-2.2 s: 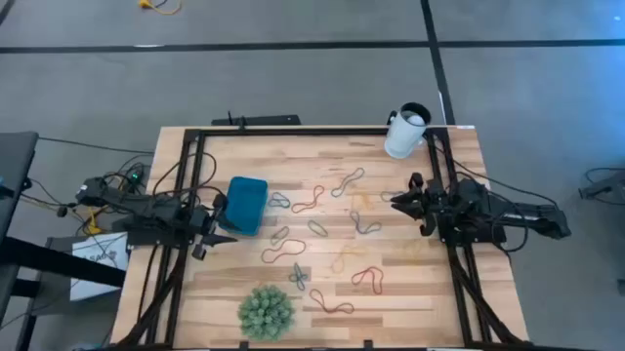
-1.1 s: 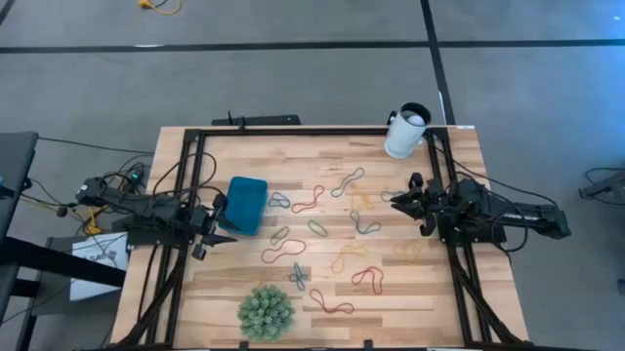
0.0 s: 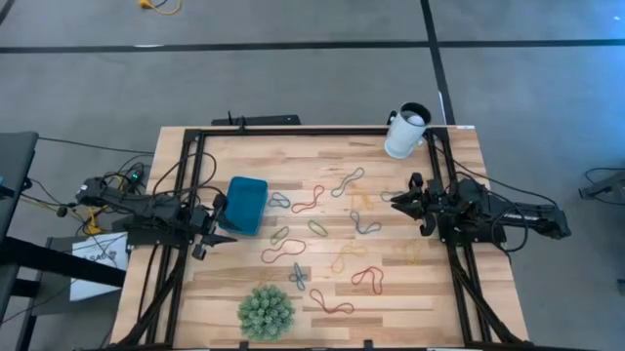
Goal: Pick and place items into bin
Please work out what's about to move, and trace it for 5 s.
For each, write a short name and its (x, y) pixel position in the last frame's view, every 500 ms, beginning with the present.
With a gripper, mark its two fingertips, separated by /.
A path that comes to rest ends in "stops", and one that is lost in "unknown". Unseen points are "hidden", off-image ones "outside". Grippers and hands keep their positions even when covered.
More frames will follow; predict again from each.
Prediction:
robot's left gripper: (242, 232)/(239, 240) (242, 232)/(239, 240) (242, 232)/(239, 240) (241, 231)/(238, 239) (240, 208)/(240, 216) (230, 187)/(230, 195) (222, 169)/(226, 176) (218, 164)/(222, 171) (224, 171)/(228, 178) (230, 184)/(233, 192) (228, 178)/(231, 185)
robot's right gripper: (391, 205)/(390, 200) (391, 205)/(390, 200) (391, 205)/(390, 200) (391, 205)/(390, 200) (391, 205)/(390, 200) (391, 202)/(390, 198) (395, 187)/(395, 182) (393, 182)/(393, 178) (369, 192)/(370, 188) (352, 192)/(353, 188) (364, 197)/(366, 193)

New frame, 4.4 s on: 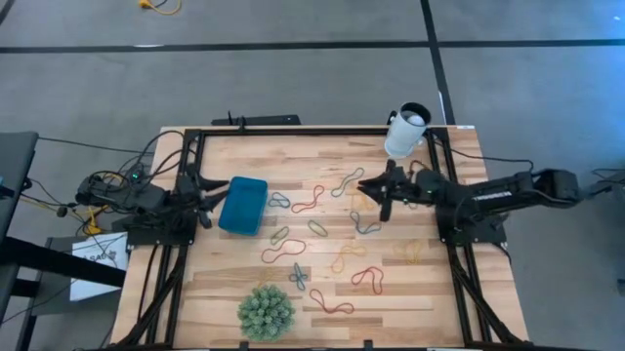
blue rubber band: (398, 199) (398, 199) (398, 199) (398, 199) (398, 199) (400, 198) hidden hidden hidden (268, 180) (250, 184)
robot's left gripper: (230, 183)/(232, 190) (228, 179)/(231, 186) (228, 179)/(231, 185) (228, 178)/(231, 185) (228, 178)/(231, 185) (228, 179)/(231, 185) (228, 179)/(231, 185) (225, 173)/(228, 179) (228, 178)/(230, 186) (241, 182)/(246, 193) (239, 175)/(247, 187)
robot's right gripper: (355, 188)/(356, 184) (357, 196)/(359, 193) (389, 195)/(392, 192) (396, 196)/(399, 193) (397, 195)/(400, 192) (402, 193)/(405, 189) (402, 194)/(403, 193) (378, 189)/(378, 188) (308, 159)/(308, 159) (262, 168)/(262, 168) (249, 174)/(249, 174)

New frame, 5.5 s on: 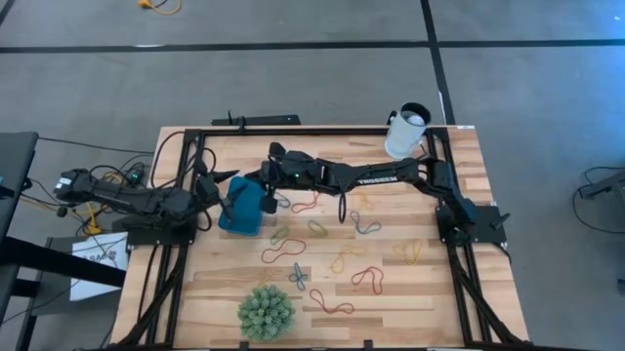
blue rubber band: (247, 183) (246, 181) (246, 185) (248, 195) (249, 197) (250, 199) (248, 204) (244, 208) stops
robot's left gripper: (240, 171)/(248, 183) (246, 177)/(246, 178) (241, 179)/(241, 179) (244, 187)/(244, 187) (244, 182)/(244, 182) (245, 181)/(245, 181) (249, 183)/(252, 187) (241, 164)/(246, 171) (215, 148)/(221, 153) (224, 154)/(230, 160) (227, 155)/(233, 161)
robot's right gripper: (245, 176)/(245, 176) (245, 177)/(245, 177) (253, 186)/(254, 181) (259, 201)/(260, 195) (260, 199)/(261, 192) (260, 198)/(261, 191) (260, 198)/(262, 191) (290, 197)/(291, 190) (337, 151)/(340, 144) (340, 183)/(342, 178) (341, 183)/(343, 178)

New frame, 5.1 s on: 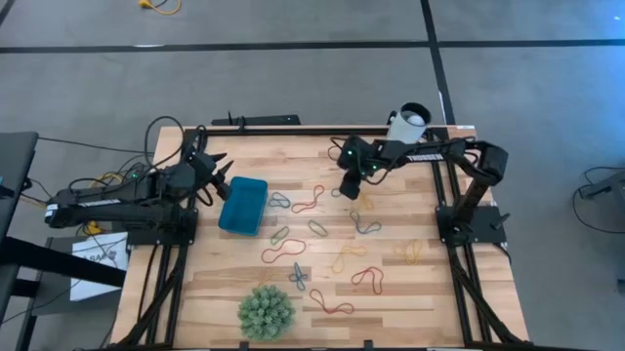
blue rubber band: (348, 181) (348, 181) (348, 181) (347, 181) (347, 181) (347, 181) (346, 181) (318, 180) (289, 179) (270, 178) (266, 178)
robot's left gripper: (228, 154)/(233, 160) (228, 153)/(233, 160) (228, 153)/(233, 159) (228, 153)/(233, 159) (229, 154)/(234, 160) (229, 155)/(235, 161) (230, 156)/(236, 163) (231, 157)/(236, 163) (249, 164)/(253, 173) (264, 165)/(268, 178) (264, 163)/(269, 176)
robot's right gripper: (342, 181)/(344, 176) (346, 178)/(348, 173) (347, 175)/(349, 171) (346, 176)/(348, 171) (346, 180)/(347, 175) (346, 179)/(347, 175) (345, 180)/(345, 179) (324, 170)/(324, 170) (282, 157)/(282, 157) (272, 167)/(272, 167) (266, 170)/(266, 170)

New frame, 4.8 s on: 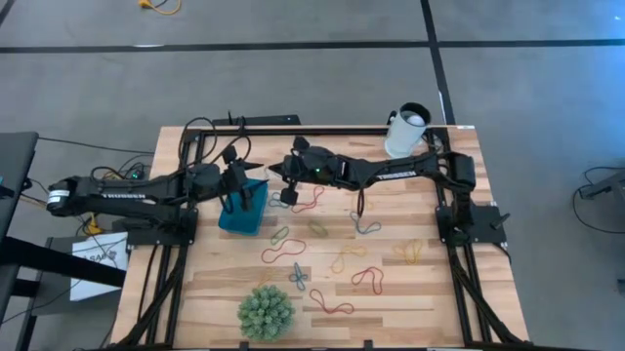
blue rubber band: (268, 178) (265, 178) (259, 178) (249, 184) (243, 195) (242, 205) (242, 209) stops
robot's left gripper: (264, 164)/(269, 178) (264, 164)/(268, 175) (261, 163)/(261, 163) (247, 175)/(247, 175) (248, 182)/(248, 182) (258, 195)/(258, 195) (257, 194)/(257, 194) (256, 198)/(256, 198) (254, 189)/(254, 189) (256, 196)/(256, 197) (249, 188)/(253, 195)

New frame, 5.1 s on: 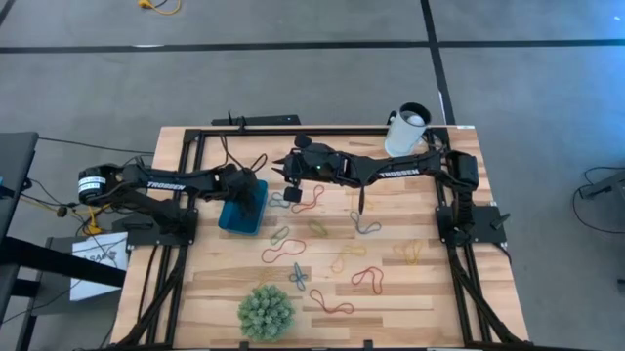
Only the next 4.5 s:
blue rubber band: (279, 201) (279, 201) (279, 201) (279, 201) (279, 201) (279, 201) (276, 196) (270, 190) (262, 184) (254, 177)
robot's left gripper: (250, 188)/(254, 196) (241, 178)/(245, 185) (241, 158)/(245, 165) (234, 152)/(239, 159) (238, 155)/(243, 162) (240, 156)/(244, 164) (241, 159)/(245, 166) (247, 167)/(250, 175) (247, 166)/(250, 174) (234, 156)/(237, 164)
robot's right gripper: (272, 168)/(273, 163) (281, 177)/(282, 173) (286, 209)/(286, 203) (277, 210)/(277, 203) (281, 206)/(282, 199) (285, 211)/(285, 208) (281, 202)/(281, 202) (260, 180)/(260, 180) (252, 182)/(252, 182) (251, 172)/(251, 172)

